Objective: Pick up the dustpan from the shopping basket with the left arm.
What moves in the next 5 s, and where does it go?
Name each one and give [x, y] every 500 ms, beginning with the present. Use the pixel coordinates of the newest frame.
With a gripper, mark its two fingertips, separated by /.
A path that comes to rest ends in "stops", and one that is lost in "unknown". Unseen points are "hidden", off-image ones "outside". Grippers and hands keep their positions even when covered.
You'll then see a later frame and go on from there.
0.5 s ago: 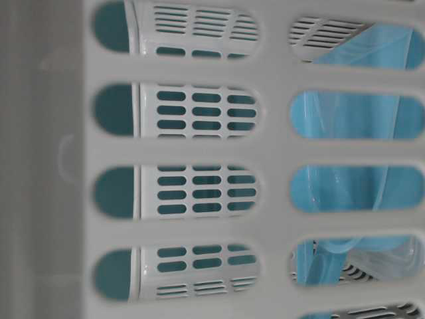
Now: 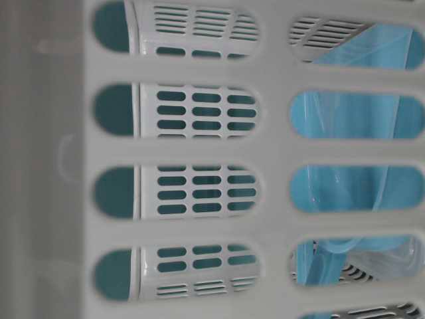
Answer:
blue plastic dustpan: [364, 145] [364, 145] [364, 145] [364, 145] [363, 144] [249, 132] [87, 129] [58, 135] [56, 133] hidden [41, 130]
black robot gripper: outside outside [134, 257]/[126, 289] [241, 272]/[234, 303] [343, 286]/[338, 315] [251, 265]/[242, 273] [131, 254]/[120, 246] [108, 258]/[97, 248] [104, 261]/[93, 250] outside outside

